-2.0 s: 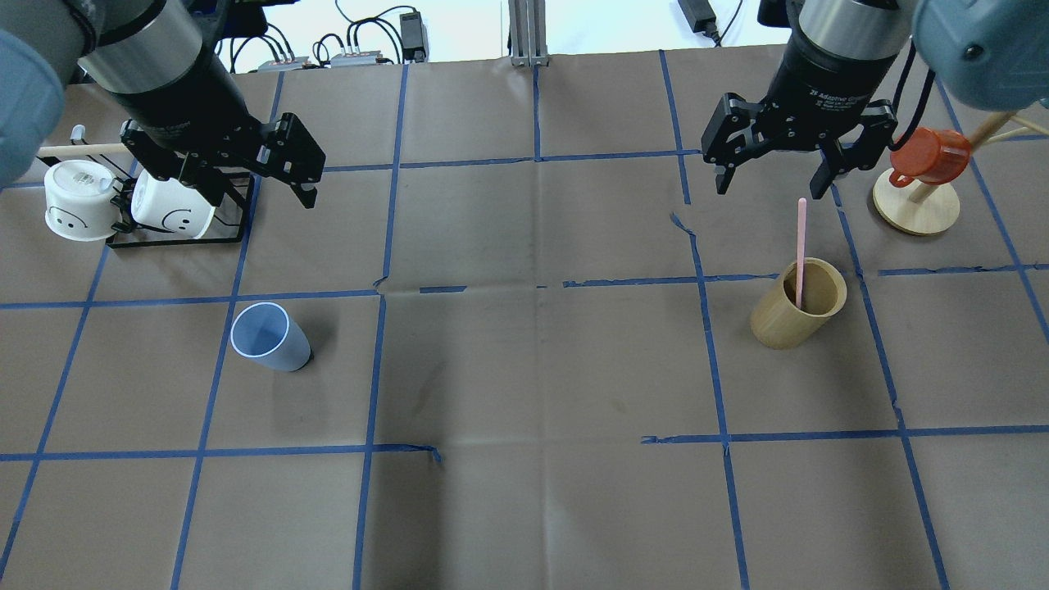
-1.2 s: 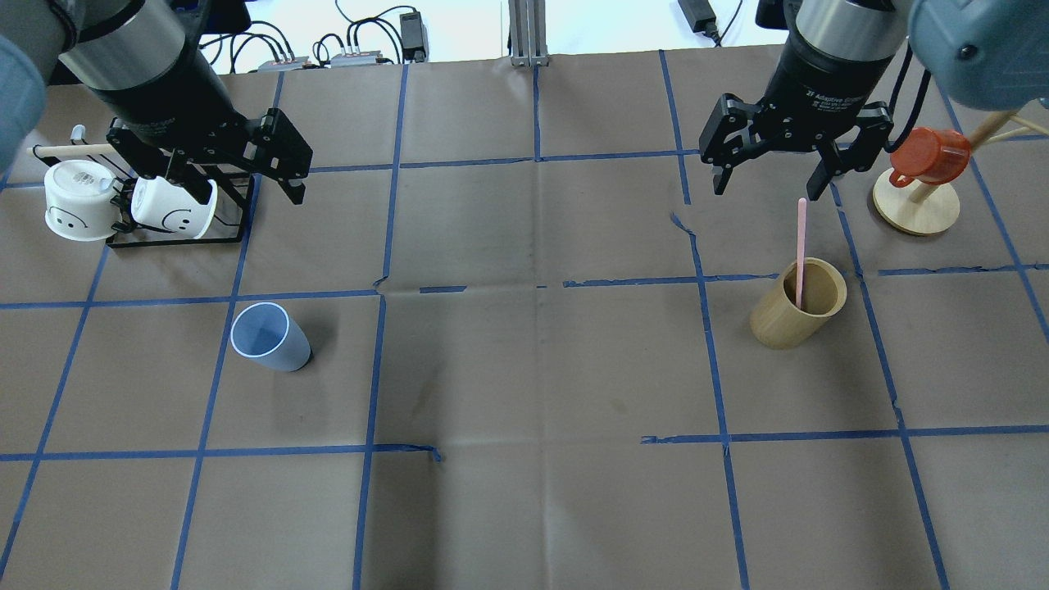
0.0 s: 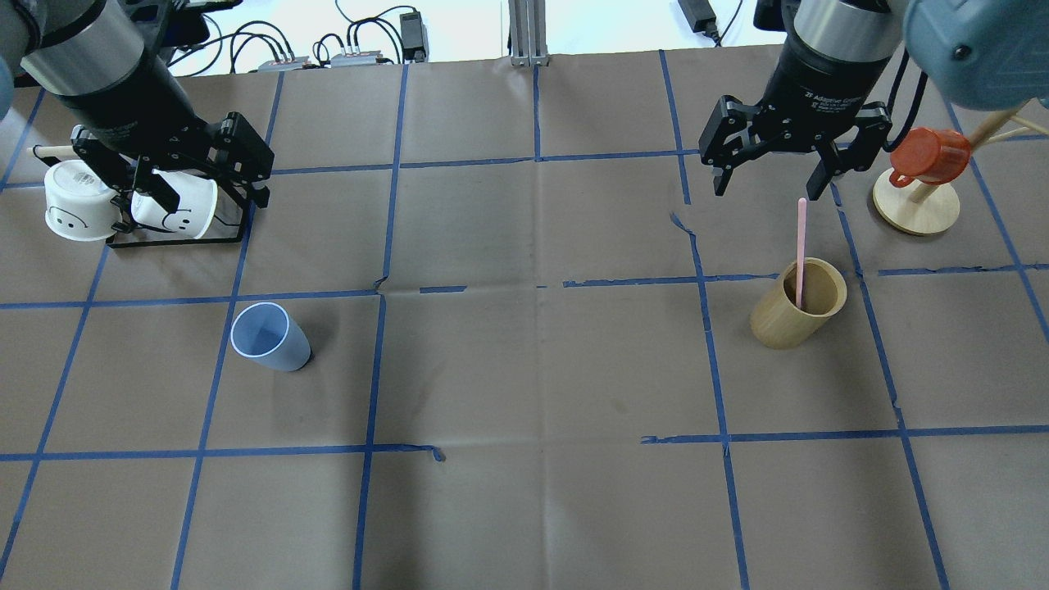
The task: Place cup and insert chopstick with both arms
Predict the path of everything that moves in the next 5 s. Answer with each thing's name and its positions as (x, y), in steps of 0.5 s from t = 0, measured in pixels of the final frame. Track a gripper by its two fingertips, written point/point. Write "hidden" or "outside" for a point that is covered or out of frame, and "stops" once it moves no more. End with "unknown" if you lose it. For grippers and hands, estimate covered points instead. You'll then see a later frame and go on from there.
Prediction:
light blue cup: (270, 338) (270, 338) (270, 338) (270, 338) (271, 335) (278, 320) (359, 273) (435, 268) (511, 263) (525, 273) (523, 272)
robot's left gripper: (178, 208)/(261, 202) (163, 269)/(237, 259) (183, 313)/(248, 304) (204, 331)/(263, 322) (223, 341)/(264, 335) (245, 323)/(248, 322) (339, 267)/(342, 266) (460, 249)/(463, 248) (492, 259)/(495, 258) (495, 273)/(506, 271) (464, 249)/(522, 237)
robot's right gripper: (720, 190)/(806, 194) (725, 196)/(806, 187) (738, 194)/(811, 172) (743, 203)/(808, 176) (744, 215)/(807, 188) (747, 218)/(808, 192) (766, 230)/(826, 202) (774, 239)/(832, 212) (781, 236)/(822, 218) (791, 229)/(809, 221) (796, 223)/(805, 219)

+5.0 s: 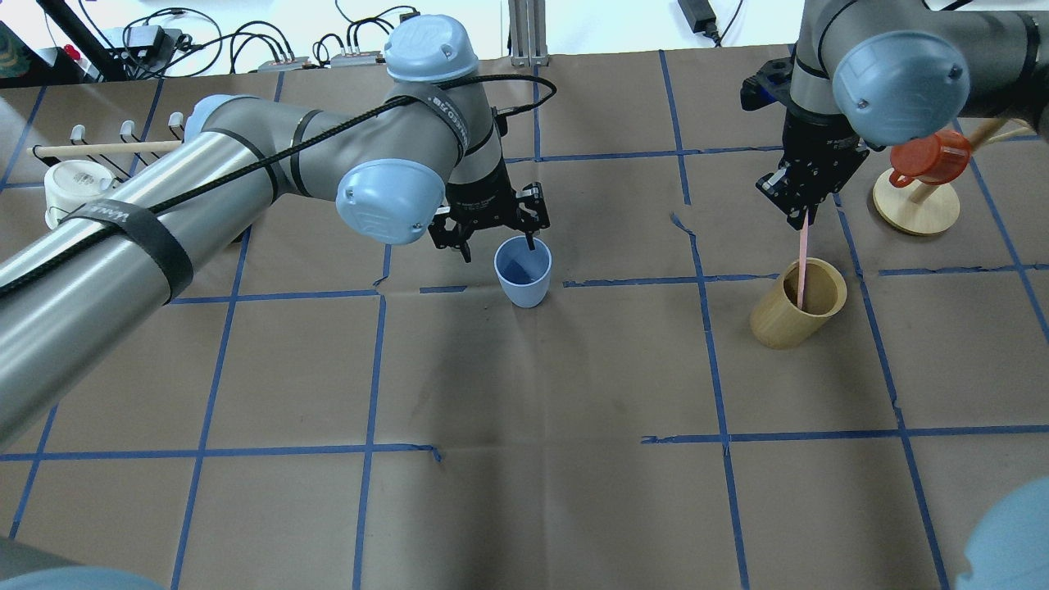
pink chopstick: (803, 264) (808, 261) (804, 239) (779, 202) (742, 158) (693, 136) (619, 154) (545, 172) (519, 200) (520, 221) (525, 228)
robot's left gripper: (469, 253)/(522, 242) (411, 213)/(481, 199) (330, 161)/(409, 153) (244, 190)/(330, 185) (223, 197)/(309, 194) (220, 197)/(306, 194) stops
robot's right gripper: (796, 224)/(805, 219) (800, 216)/(806, 213) (799, 189)/(805, 186) (807, 139)/(814, 136) (794, 74)/(803, 71) (678, 72)/(687, 71) (555, 107)/(563, 106) (521, 125)/(529, 125) (519, 156)/(527, 155) (513, 178)/(521, 177) (510, 191)/(530, 189)

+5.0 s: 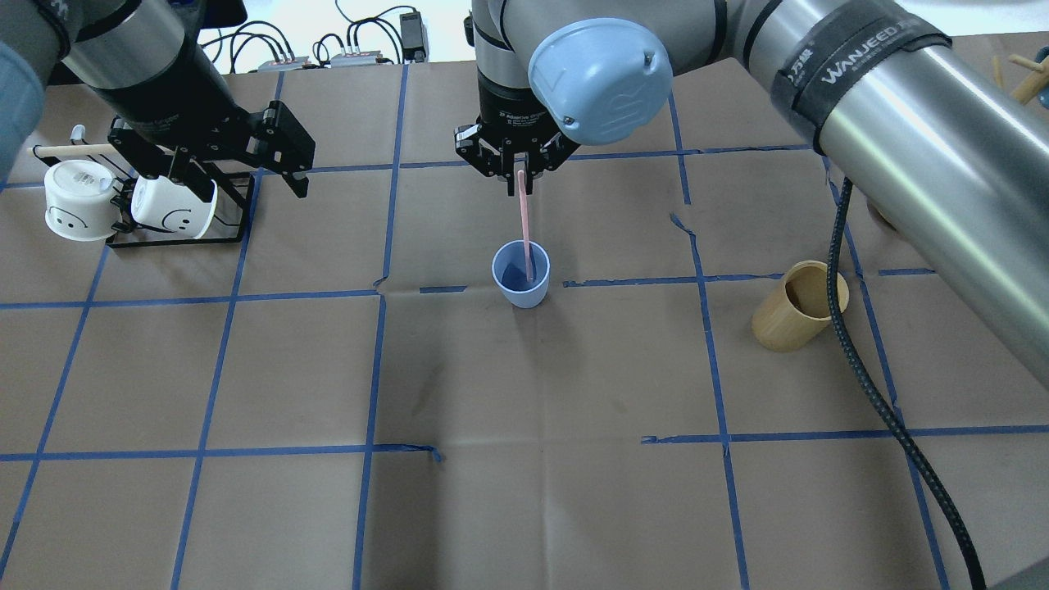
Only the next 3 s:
robot's right gripper: (512, 190)/(528, 189) (492, 177)/(554, 173) (529, 162)/(602, 152) (608, 183)/(683, 168) (718, 221)/(802, 210) (740, 238)/(828, 232) (735, 244)/(824, 241)

